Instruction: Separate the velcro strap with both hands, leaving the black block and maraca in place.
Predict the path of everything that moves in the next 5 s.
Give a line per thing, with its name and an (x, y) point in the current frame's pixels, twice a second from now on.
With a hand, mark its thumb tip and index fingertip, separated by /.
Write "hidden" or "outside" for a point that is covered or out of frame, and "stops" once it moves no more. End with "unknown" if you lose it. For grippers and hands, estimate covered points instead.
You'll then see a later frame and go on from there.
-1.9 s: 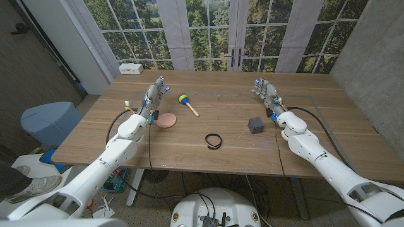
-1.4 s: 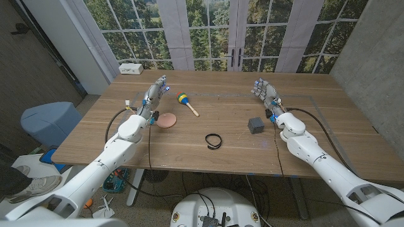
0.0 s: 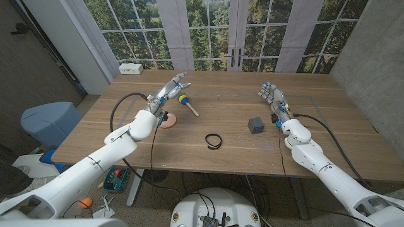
left robot hand: (190, 84)/(186, 74) (197, 88)/(195, 76) (203, 93)/(202, 79) (208, 98)/(208, 83) (211, 104)/(213, 89) (212, 111)/(217, 98) (213, 119)/(220, 107) (208, 125)/(216, 114) (204, 131)/(212, 120) (203, 134)/(211, 124) (202, 136)/(210, 127)
right robot hand: (259, 93)/(264, 84) (260, 94)/(265, 86) (261, 95)/(267, 87) (263, 96)/(268, 88) (263, 98)/(268, 90) (264, 100)/(270, 92) (265, 102)/(271, 94) (266, 103)/(271, 95) stops

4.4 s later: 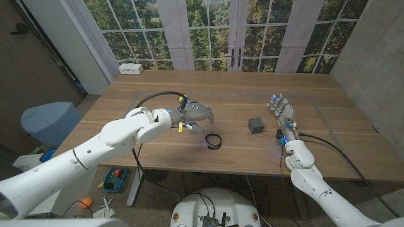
left robot hand: (203, 133)/(211, 123) (202, 136)/(211, 126) (201, 139)/(210, 129) (201, 141)/(209, 132) (201, 143)/(208, 136) (204, 142)/(209, 138) (205, 140)/(209, 138) (204, 139)/(208, 138) (205, 137)/(209, 136) (206, 134)/(212, 132) (206, 133)/(212, 130)

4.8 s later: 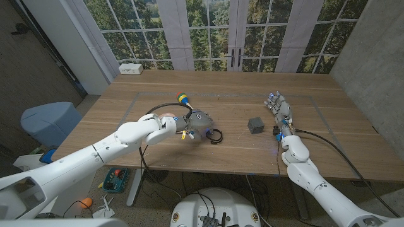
black velcro strap: (214, 136) (213, 133) (211, 130) (211, 127) (213, 119) (220, 108) (225, 99) (229, 93) (231, 89) (233, 87) (236, 87)
left robot hand: (206, 134)/(211, 131) (206, 133)/(212, 129) (205, 132)/(212, 127) (204, 130)/(212, 124) (207, 125)/(212, 117) (214, 115)/(217, 109) (221, 106)/(222, 102) (226, 102)/(226, 97) (228, 98)/(229, 94) (230, 96)/(231, 93) (233, 95)/(234, 91)
right robot hand: (264, 102)/(270, 95) (263, 101)/(269, 94) (262, 101)/(267, 93) (261, 100)/(267, 92) (262, 100)/(267, 91) (265, 100)/(269, 91) (266, 100)/(270, 91) (266, 100)/(270, 91) (266, 98)/(269, 89) (263, 96)/(266, 87) (260, 93)/(263, 85)

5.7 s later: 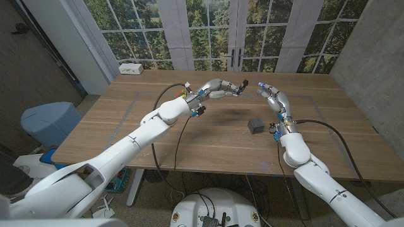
black velcro strap: (242, 88) (247, 88) (250, 89) (252, 90) (254, 90) (254, 88) (254, 86) (257, 87) (259, 88) (264, 92) (270, 93)
left robot hand: (238, 95)/(240, 91) (242, 96)/(244, 92) (244, 97)/(246, 93) (245, 98)/(247, 94) (247, 98)/(249, 94) (247, 94)/(249, 90) (247, 91)/(249, 87) (249, 91)/(250, 88) (250, 92)/(252, 89) (251, 93)/(253, 91) (253, 94)/(255, 92)
right robot hand: (258, 91)/(259, 83) (256, 91)/(257, 82) (256, 92)/(256, 82) (257, 92)/(256, 83) (258, 92)/(257, 83) (260, 91)/(258, 83) (263, 90)/(259, 83) (266, 88)/(266, 83) (268, 87)/(269, 83) (275, 88)/(275, 83) (279, 88)/(279, 84)

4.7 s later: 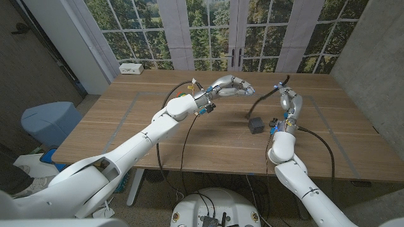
black velcro strap: (268, 95) (272, 92) (276, 90) (278, 89) (275, 89) (270, 92) (266, 93) (262, 95) (257, 98) (253, 102) (250, 104)
left robot hand: (252, 94)/(254, 91) (253, 94)/(255, 92) (252, 93)/(254, 91) (249, 93)/(254, 88) (246, 90)/(250, 79) (239, 86)/(243, 74) (232, 84)/(234, 69) (226, 83)/(225, 67) (220, 83)/(217, 66) (217, 83)/(213, 66) (216, 82)/(212, 66)
right robot hand: (280, 88)/(279, 84) (279, 89)/(279, 85) (281, 90)/(280, 85) (282, 90)/(281, 84) (281, 90)/(279, 84) (279, 90)/(275, 86) (275, 90)/(273, 86) (271, 92)/(268, 89) (266, 94)/(263, 92) (262, 97)/(260, 95) (258, 99)/(258, 95)

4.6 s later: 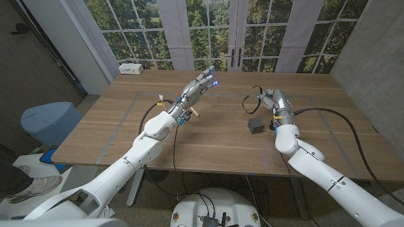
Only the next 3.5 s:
black velcro strap: (252, 102) (250, 104) (247, 107) stops
left robot hand: (217, 83)/(213, 66) (216, 82)/(212, 66) (215, 82)/(211, 66) (215, 82)/(211, 66) (214, 82)/(211, 66) (212, 83)/(209, 68) (207, 85)/(204, 70) (203, 86)/(199, 72)
right robot hand: (261, 97)/(259, 95) (257, 99)/(257, 95) (254, 102)/(256, 95) (252, 100)/(255, 93) (253, 95)/(256, 90) (255, 91)/(257, 86) (258, 89)/(260, 82) (261, 86)/(263, 78)

